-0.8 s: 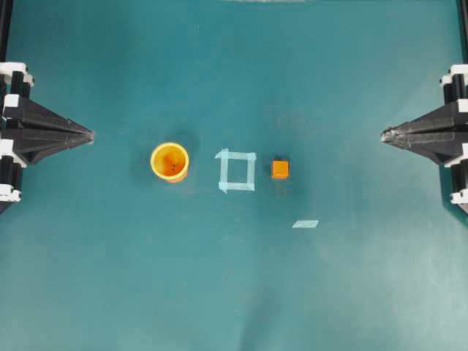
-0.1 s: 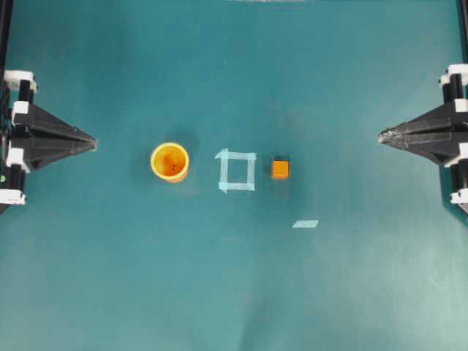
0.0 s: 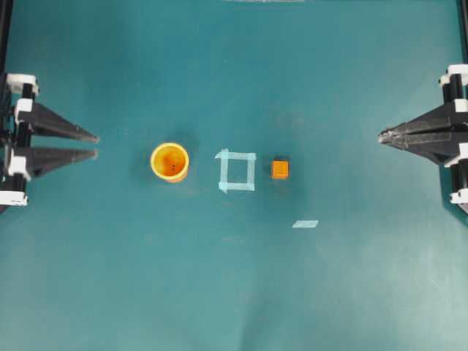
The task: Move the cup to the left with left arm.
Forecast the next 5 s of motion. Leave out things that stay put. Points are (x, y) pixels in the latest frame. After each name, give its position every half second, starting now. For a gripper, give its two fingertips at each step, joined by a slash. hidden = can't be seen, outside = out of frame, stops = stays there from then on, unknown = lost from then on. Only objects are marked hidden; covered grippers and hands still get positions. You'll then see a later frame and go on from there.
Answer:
orange cup: (170, 162) (170, 162) (170, 162) (170, 162) (176, 162) (177, 162) (174, 162) (146, 168) (123, 171) (103, 174) (99, 174)
robot's left gripper: (102, 135)/(100, 160) (116, 127)/(113, 175) (129, 134)/(128, 181) (161, 148)/(159, 193) (179, 141)/(178, 186) (191, 143)/(190, 185) (187, 145)/(187, 184) (161, 149)/(159, 189) (132, 156)/(128, 196) (118, 155)/(113, 196) (115, 156)/(110, 196)

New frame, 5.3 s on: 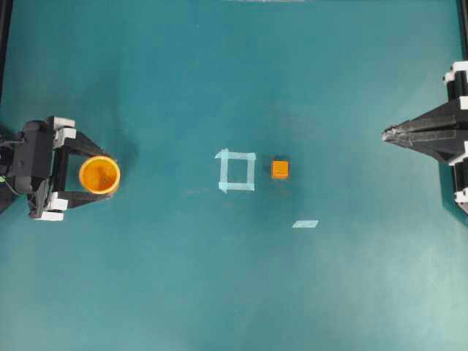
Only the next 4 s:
robot's left gripper: (114, 156)/(110, 196) (108, 154)/(103, 196) stops

